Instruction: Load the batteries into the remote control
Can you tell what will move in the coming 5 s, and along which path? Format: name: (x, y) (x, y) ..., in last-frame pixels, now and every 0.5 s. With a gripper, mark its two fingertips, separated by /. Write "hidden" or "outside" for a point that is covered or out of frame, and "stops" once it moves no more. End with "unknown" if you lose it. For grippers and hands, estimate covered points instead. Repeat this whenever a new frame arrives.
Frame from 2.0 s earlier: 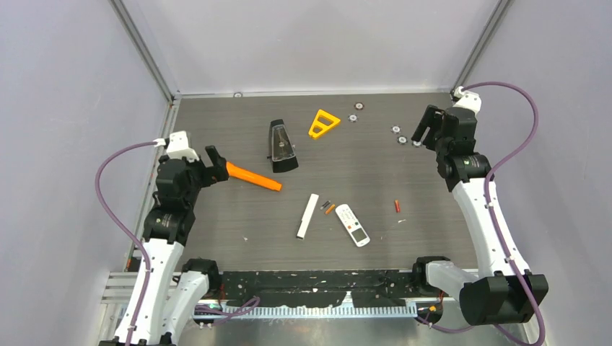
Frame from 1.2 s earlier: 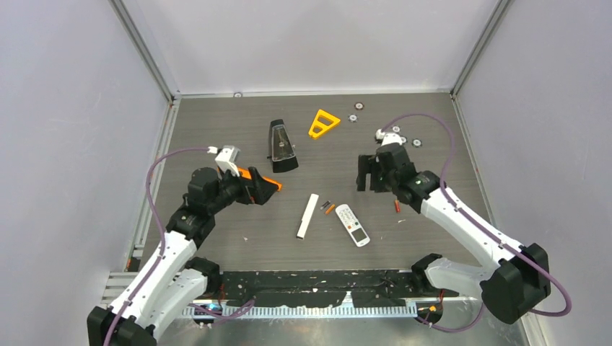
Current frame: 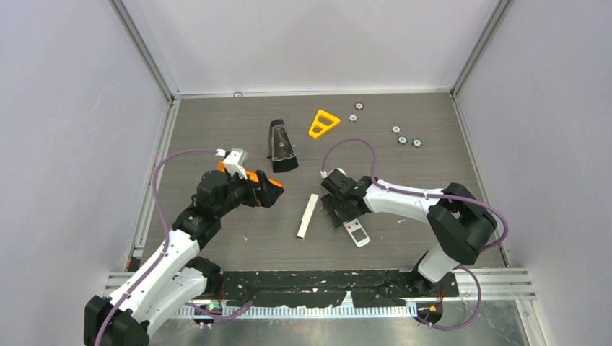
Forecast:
white remote control: (352, 225) (360, 212) (365, 184) (341, 178) (317, 172) (310, 165) (310, 159) (288, 146) (298, 144) stops
robot's left gripper: (261, 184)/(282, 188) (259, 182)/(281, 186) (259, 179)/(281, 184) (280, 184)/(297, 191) (300, 173)/(316, 186) (303, 170)/(317, 177) (306, 171)/(309, 173) (276, 152)/(280, 157) (279, 139)/(281, 143) (282, 141)/(284, 145) (264, 139)/(286, 165)
robot's right gripper: (339, 222)/(357, 213) (347, 203)/(361, 199) (360, 177)/(375, 175) (336, 190)/(348, 189) (302, 165)/(313, 164) (305, 148)/(316, 148) (307, 147)/(324, 149) (315, 142)/(336, 144) (295, 149)/(311, 159) (299, 147)/(302, 150) (301, 143)/(304, 147)

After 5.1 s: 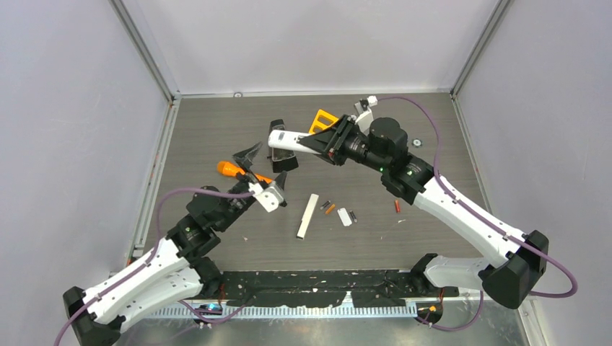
white remote control: (297, 142) (302, 126) (299, 120) (297, 121) (296, 124) (294, 126) (287, 136) (280, 169) (290, 195) stops
robot's left gripper: (264, 144)/(286, 171) (245, 140)/(272, 151) (271, 130)/(285, 129) (285, 122)/(290, 119) (287, 119)/(289, 117) (290, 119)/(292, 117) (278, 126)/(281, 126) (280, 166)/(285, 168) (288, 189)/(292, 190) (294, 191)/(296, 193) (293, 190)/(296, 192)
robot's right gripper: (302, 140)/(305, 144) (308, 127)/(310, 129) (307, 122)/(308, 123) (306, 126)/(306, 127) (305, 126)/(305, 128) (304, 128)/(304, 130) (310, 135)/(315, 143) (343, 178)/(357, 180) (351, 211)/(365, 210) (349, 214)/(361, 213) (352, 218)/(360, 216)

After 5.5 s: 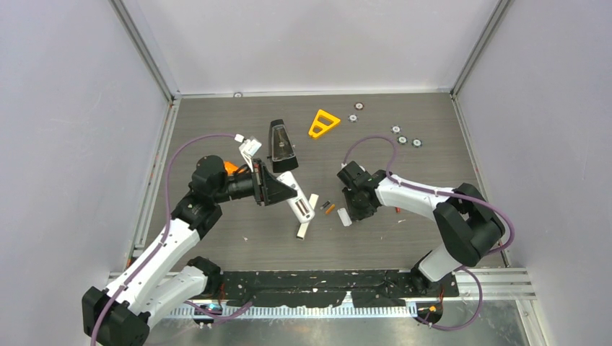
white remote control: (295, 197) (293, 194) (288, 179) (292, 178) (295, 181) (296, 183) (296, 183) (297, 183) (297, 182) (298, 179) (300, 177)
black battery: hidden hidden (322, 193) (310, 198) (308, 188) (306, 190) hidden hidden hidden hidden hidden
robot's left gripper: (295, 189)/(297, 191) (292, 186)/(294, 188) (285, 172)/(288, 174) (289, 170)/(291, 173) (295, 174)/(296, 177) (296, 175)/(296, 177) (296, 175)/(296, 176) (296, 175)/(297, 176) (297, 174)/(297, 175) (298, 171)/(298, 171) (298, 168)/(297, 166)
robot's right gripper: (354, 219)/(360, 218) (353, 213)/(354, 213) (325, 194)/(326, 193) (313, 202)/(314, 200) (313, 191)/(314, 190) (311, 200)/(312, 199) (309, 200)/(310, 198) (307, 198)/(310, 195) (306, 197)/(311, 192) (306, 191)/(310, 187) (303, 184)/(307, 182)

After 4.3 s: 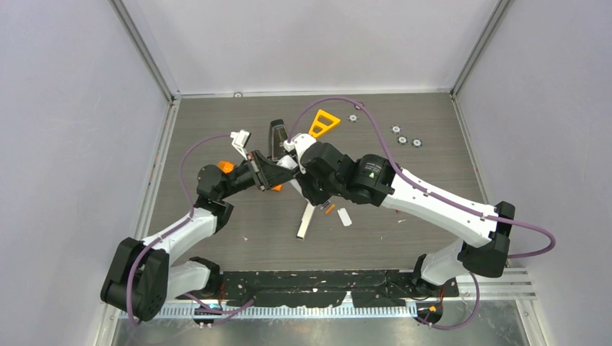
white remote control: (297, 180) (299, 177) (300, 177) (303, 181) (304, 182) (304, 182) (304, 182) (302, 176) (300, 170) (289, 154) (284, 147)
black battery: hidden hidden hidden (309, 187) hidden hidden hidden hidden (307, 173) (297, 156) (292, 148)
robot's left gripper: (298, 172)/(298, 172) (298, 169)/(297, 168) (297, 169)/(296, 167) (298, 174)/(297, 171) (299, 174)/(298, 171) (299, 174)/(298, 171) (300, 173)/(299, 170) (299, 171)/(298, 168) (296, 162)/(294, 159) (283, 144)/(279, 142) (277, 139)/(273, 136)
robot's right gripper: (305, 193)/(310, 189) (305, 187)/(309, 183) (302, 182)/(306, 179) (304, 175)/(307, 173) (302, 181)/(305, 180) (303, 188)/(306, 185) (300, 187)/(307, 182) (296, 182)/(308, 175) (322, 163)/(348, 158) (307, 161)/(329, 159) (304, 152)/(323, 151)

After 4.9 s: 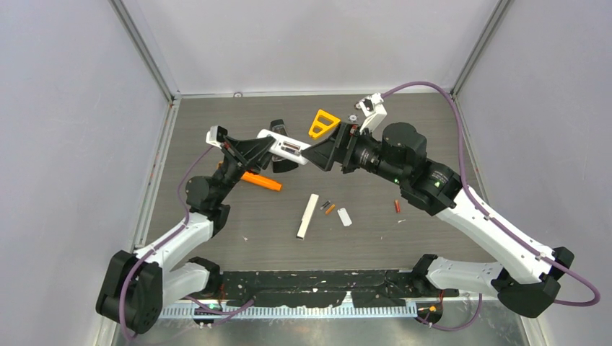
robot's right gripper: (304, 152)/(323, 151) (301, 152)/(318, 151) (299, 151)/(313, 151) (301, 152)/(313, 153) (303, 154)/(311, 155) (303, 154)/(317, 157) (307, 154)/(317, 155) (303, 154)/(321, 156) (300, 154)/(319, 156) (296, 154)/(313, 156) (295, 156)/(305, 156)

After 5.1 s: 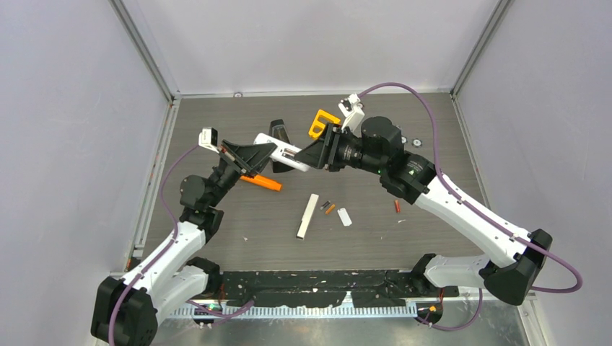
white remote control: (282, 152) (283, 154) (288, 167) (290, 186) (289, 192) (286, 192) (281, 188) (275, 184) stops
black battery: (290, 154) (291, 157) (296, 173) (297, 194) (295, 202) (292, 201) (287, 197) (283, 192) (280, 188) stops
robot's left gripper: (276, 145)/(274, 143) (277, 146)/(275, 144) (281, 159)/(281, 157) (291, 179)/(292, 180) (290, 187)/(291, 188) (285, 183)/(288, 185) (280, 181)/(283, 183) (273, 176)/(276, 177) (270, 173)/(273, 173) stops
robot's right gripper: (296, 156)/(304, 157) (293, 157)/(307, 158) (323, 147)/(341, 150) (378, 196)/(395, 199) (349, 202)/(359, 202) (324, 198)/(337, 197) (323, 201)/(333, 194) (325, 212)/(329, 200) (327, 212)/(328, 201) (327, 213)/(328, 203) (329, 216)/(329, 206)

